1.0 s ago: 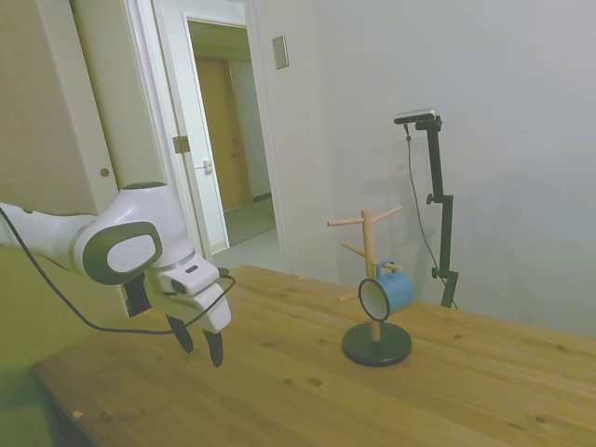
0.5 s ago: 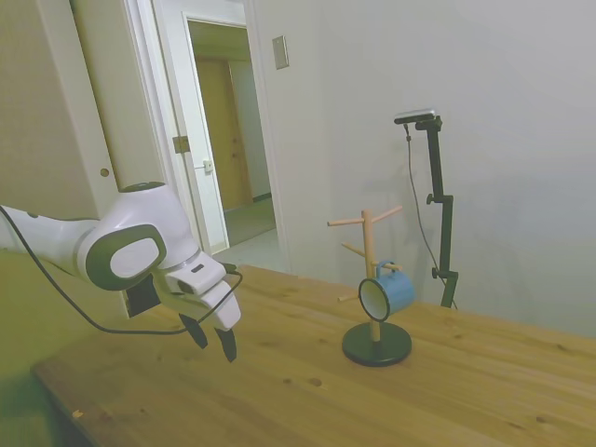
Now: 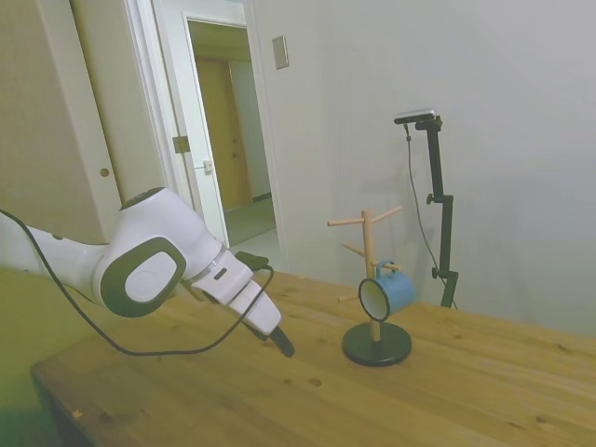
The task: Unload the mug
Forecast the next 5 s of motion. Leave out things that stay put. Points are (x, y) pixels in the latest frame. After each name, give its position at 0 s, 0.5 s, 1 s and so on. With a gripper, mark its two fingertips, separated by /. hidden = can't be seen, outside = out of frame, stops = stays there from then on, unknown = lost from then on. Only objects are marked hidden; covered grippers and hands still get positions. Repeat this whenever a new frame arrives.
gripper: (285, 352)/(262, 338) (339, 335)/(315, 319) (374, 318)/(349, 304) (394, 326)/(369, 310) (408, 316)/(381, 302) (414, 313)/(387, 299) (416, 311)/(389, 298) (409, 308)/(394, 300) (403, 305)/(397, 302) (400, 303)/(400, 303) (405, 301)/(405, 301)

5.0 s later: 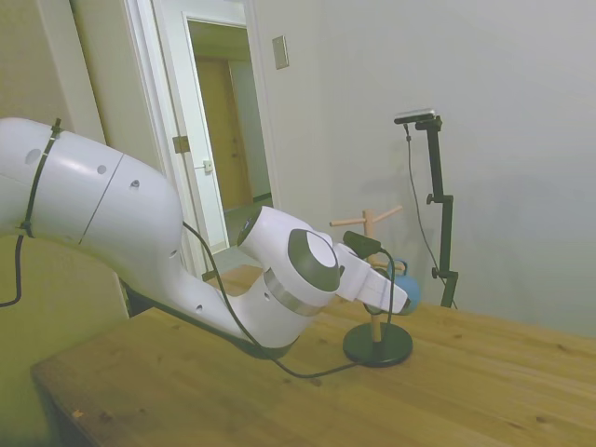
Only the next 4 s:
blue enamel mug: (392, 291) (399, 303) (335, 324) (288, 341) (259, 348) (233, 359) (248, 367) (249, 388) (249, 391)
gripper: (405, 301)/(405, 301) (412, 311)/(412, 311) (363, 327)/(363, 327) (300, 357)/(300, 357) (273, 360)/(273, 360) (247, 365)/(247, 365) (264, 370)/(264, 370) (264, 395)/(264, 395) (264, 399)/(264, 399)

